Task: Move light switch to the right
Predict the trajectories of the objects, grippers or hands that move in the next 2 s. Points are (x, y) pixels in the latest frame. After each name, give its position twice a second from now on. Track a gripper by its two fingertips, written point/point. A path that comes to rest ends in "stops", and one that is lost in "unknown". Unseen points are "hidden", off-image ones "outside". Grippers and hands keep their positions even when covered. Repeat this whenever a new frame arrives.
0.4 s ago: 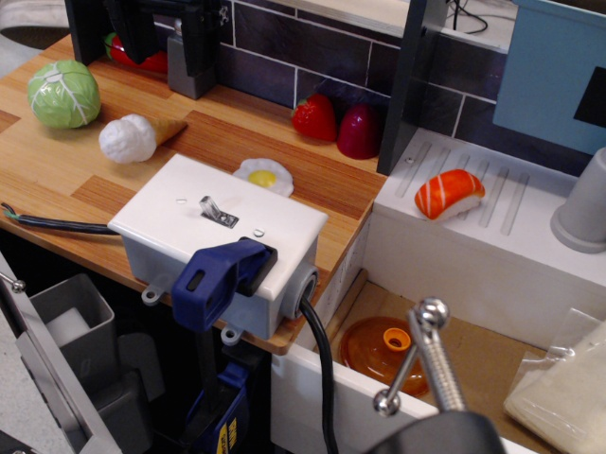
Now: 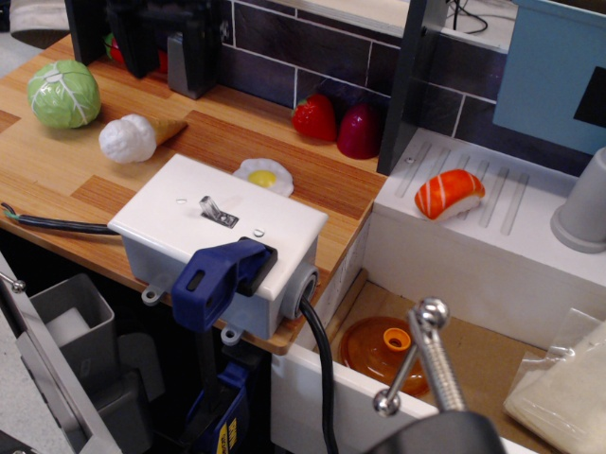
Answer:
black robot gripper: (140, 77)/(197, 90) (142, 116)/(200, 132) (159, 169)/(218, 192) (180, 205)/(242, 228) (201, 215)/(265, 236)

